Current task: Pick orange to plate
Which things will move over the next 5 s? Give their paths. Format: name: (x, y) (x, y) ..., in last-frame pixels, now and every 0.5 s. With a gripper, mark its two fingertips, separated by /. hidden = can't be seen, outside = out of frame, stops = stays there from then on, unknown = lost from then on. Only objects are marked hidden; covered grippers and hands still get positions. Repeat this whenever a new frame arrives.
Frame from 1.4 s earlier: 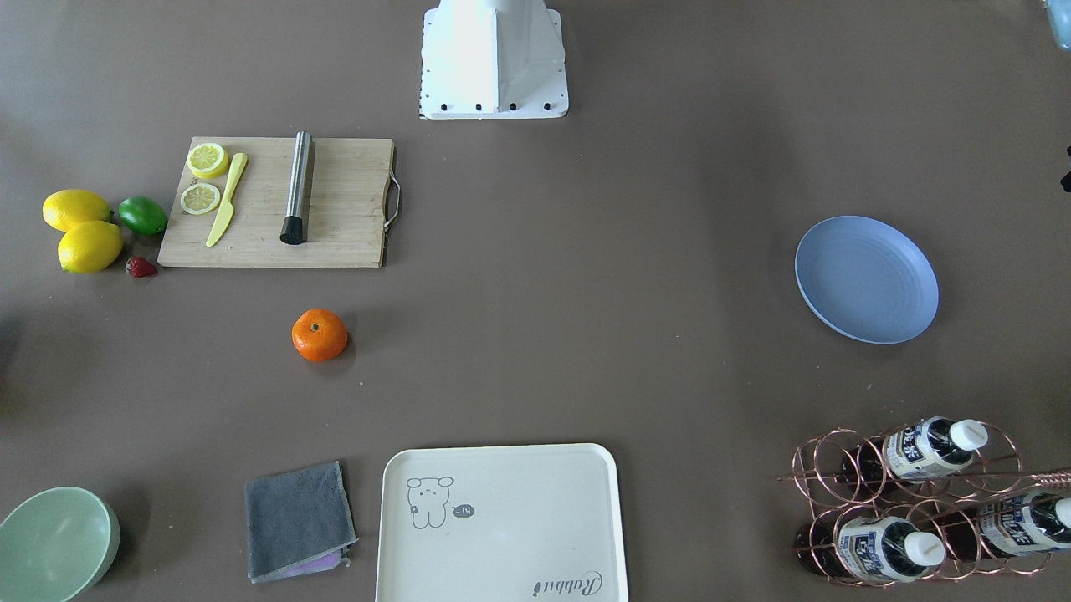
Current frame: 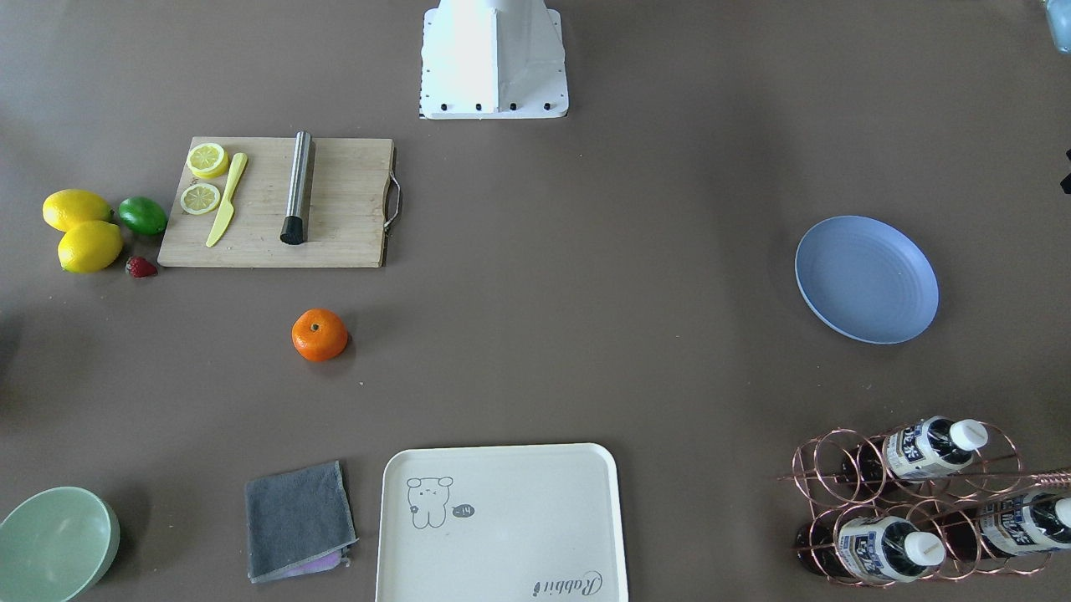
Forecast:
blue plate: (865, 279) (865, 279) (865, 279) (865, 279) (865, 279) (865, 279) (863, 281) (851, 287) (811, 295) (583, 281) (505, 250)
robot's left gripper: outside/(1063, 192) outside/(1062, 195) outside/(1055, 196) outside/(1015, 214) (1006, 284)/(954, 278) (956, 296)/(912, 292) (929, 296)/(905, 293) (908, 294)/(903, 293) (816, 290)/(813, 290) (649, 272)/(646, 272) (555, 235)/(553, 235)
robot's right gripper: outside outside outside outside outside outside outside outside (49, 286)/outside (223, 301)/(158, 311) (309, 309)/(246, 318)

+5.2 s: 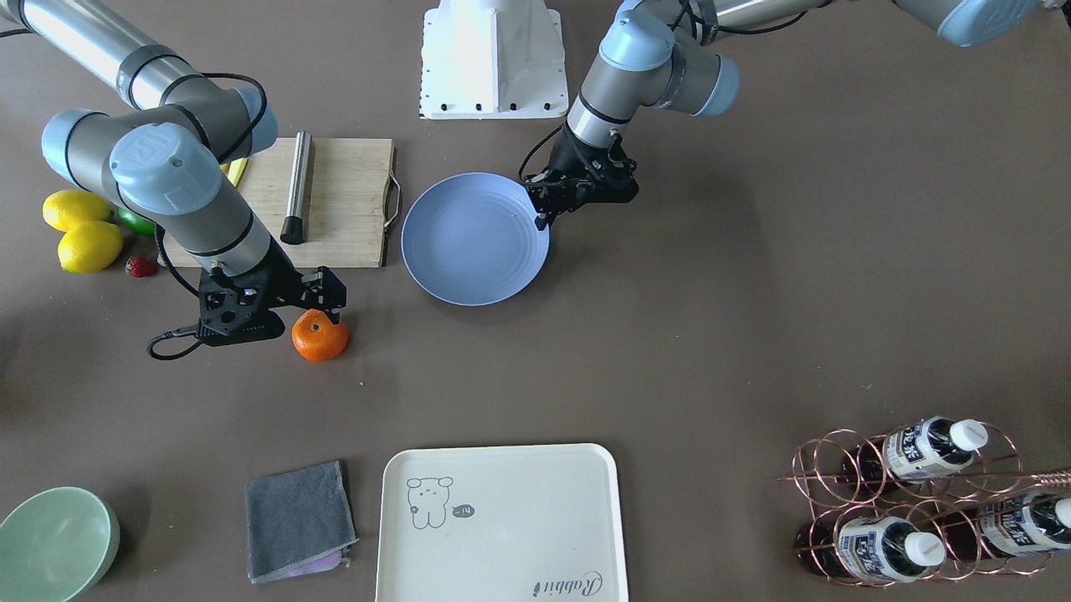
orange: (320, 334) (320, 335) (324, 335) (356, 328) (423, 279) (467, 236) (477, 226) stops
robot's left gripper: (542, 227)/(539, 227) (537, 223)/(534, 223) (550, 223)/(529, 223) (597, 230)/(561, 230) (699, 252)/(658, 250) (726, 258)/(682, 255) (727, 258)/(683, 255) (782, 268)/(733, 267) (1023, 280)/(965, 270) outside outside
robot's right gripper: (333, 318)/(272, 327) (350, 325)/(290, 333) (346, 330)/(293, 336) (381, 320)/(333, 325) (463, 260)/(419, 263) (495, 227)/(453, 230) (499, 221)/(456, 225) (433, 241)/(375, 247) (150, 284)/(80, 302) outside outside

